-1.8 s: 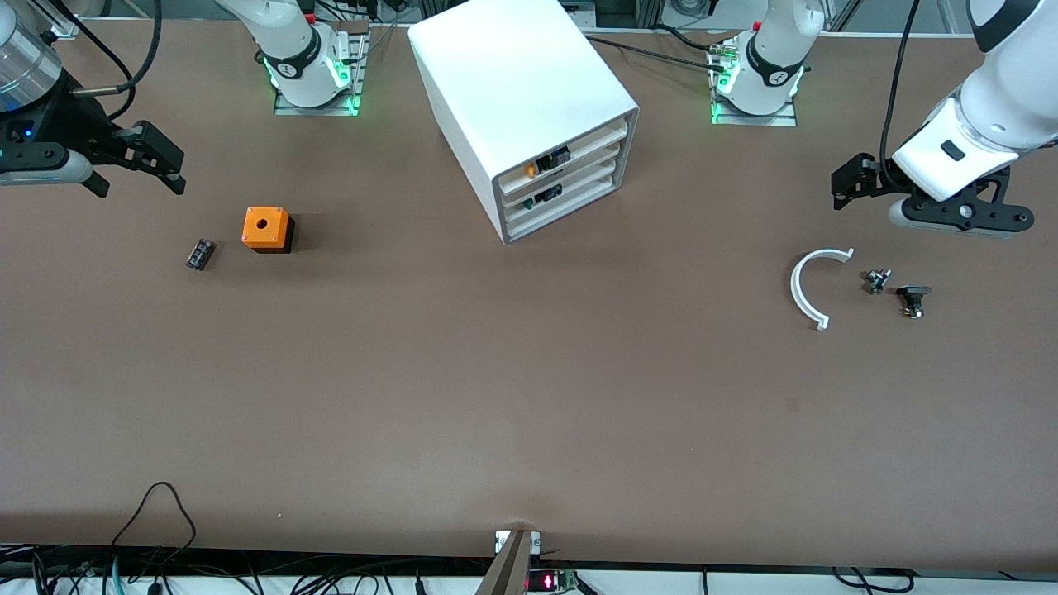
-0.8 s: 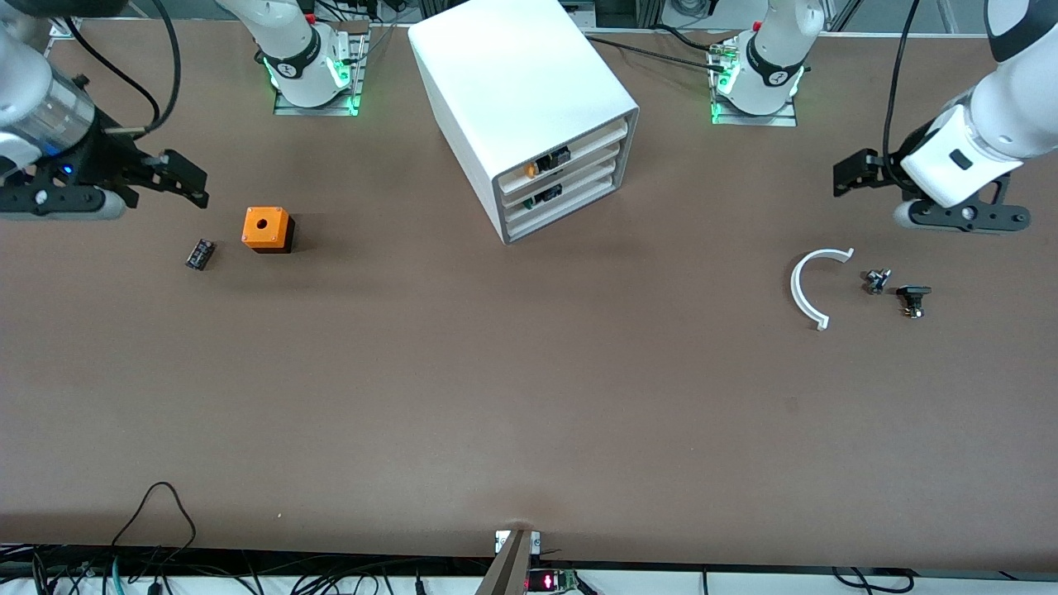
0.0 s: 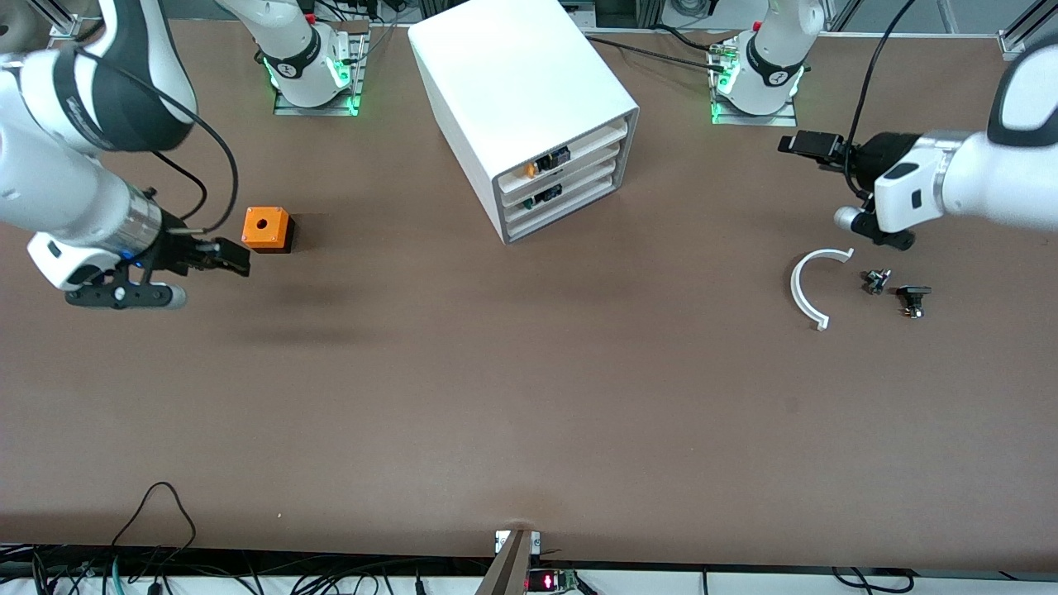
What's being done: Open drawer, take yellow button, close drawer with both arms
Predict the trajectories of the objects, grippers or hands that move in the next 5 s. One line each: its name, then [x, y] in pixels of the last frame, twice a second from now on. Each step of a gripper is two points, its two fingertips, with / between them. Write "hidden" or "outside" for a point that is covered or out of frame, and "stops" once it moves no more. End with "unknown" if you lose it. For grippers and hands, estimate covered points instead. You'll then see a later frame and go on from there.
yellow push button with black and blue body: [549, 162] [549, 162] [549, 162] [549, 162] [549, 162] [549, 162] [549, 162] [553, 172] [569, 200] [596, 242] [602, 251]
white drawer: [537, 109] [537, 109] [537, 109] [537, 109] [537, 109] [537, 109] [537, 109] [542, 119] [557, 148] [585, 190] [590, 198]
robot's left gripper: [781, 144]/[820, 161] [740, 183]/[752, 207] [637, 188]/[646, 214] [603, 161]/[613, 186] [621, 150]/[626, 172] [601, 142]/[606, 162] [585, 136]/[590, 152] [582, 141]/[583, 144] [606, 179]/[607, 182] [637, 221]/[637, 225] [670, 218]/[673, 242]
robot's right gripper: [186, 269]/[243, 270] [225, 290]/[276, 296] [268, 304]/[317, 315] [315, 294]/[363, 312] [356, 289]/[401, 314] [386, 291]/[426, 323] [415, 290]/[450, 328] [432, 289]/[464, 330] [461, 286]/[490, 329] [502, 267]/[527, 312] [546, 244]/[568, 290]

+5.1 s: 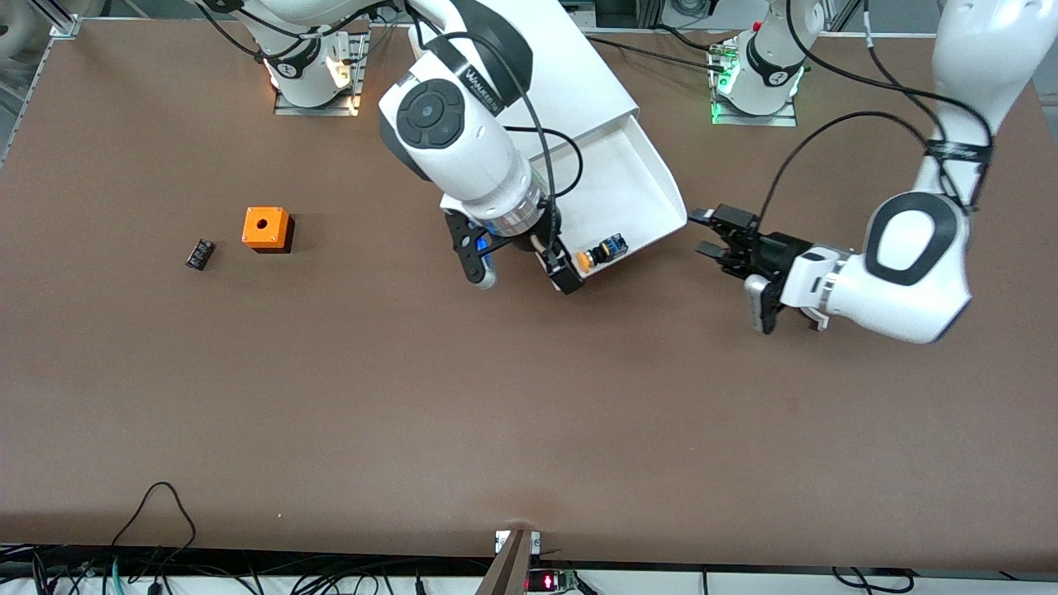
yellow push button with black and blue body: [602, 251] [602, 252] [602, 252] [588, 256] [548, 265] [508, 273] [420, 305] [339, 341] [279, 363] [253, 358] [241, 353]
white drawer: [590, 198] [590, 198] [590, 198] [590, 198] [590, 198] [590, 198] [590, 198] [590, 198] [590, 198] [578, 178] [560, 151]
robot's left gripper: [687, 215]/[693, 244] [778, 228]/[813, 264] [865, 279]/[930, 313] [866, 324]/[936, 346] [869, 322]/[939, 341] [864, 316]/[933, 329] [811, 260]/[875, 268] [704, 282]/[758, 274] [644, 279]/[692, 266] [619, 262]/[666, 246] [584, 225]/[630, 211]
robot's right gripper: [554, 238]/[576, 285] [591, 219]/[612, 263] [597, 223]/[616, 266] [604, 237]/[613, 257] [616, 223]/[624, 238] [546, 245]/[558, 259] [422, 290]/[438, 300] [338, 324]/[356, 330] [278, 350]/[296, 353] [253, 345]/[269, 346] [240, 342]/[255, 343]

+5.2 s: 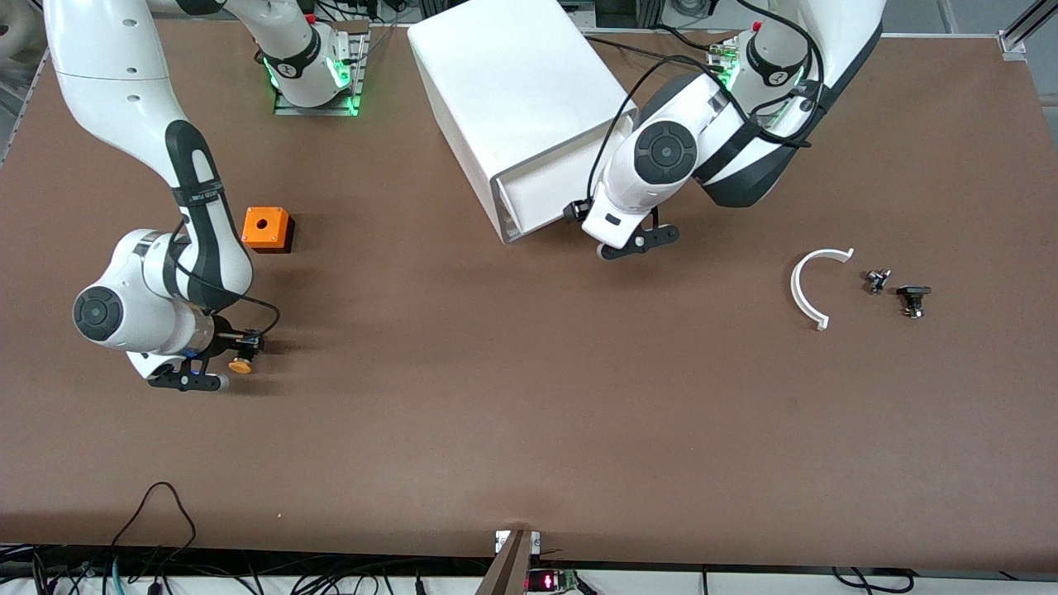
white drawer: [552, 139] [540, 114] stops
robot's left gripper: [577, 216]/[623, 202] [562, 186]/[608, 174] [562, 176]/[608, 166] [557, 171]/[603, 161] [555, 170]/[601, 161] [557, 181]/[604, 171] [642, 236]/[698, 232] [758, 262]/[817, 274] [854, 248]/[922, 263] [886, 217]/[959, 227] [874, 219]/[943, 228]
robot's right gripper: [243, 343]/[258, 345] [239, 346]/[261, 348] [212, 357]/[258, 358] [165, 344]/[220, 340] [140, 305]/[199, 302] [106, 259]/[170, 257] [93, 216]/[159, 215] stops

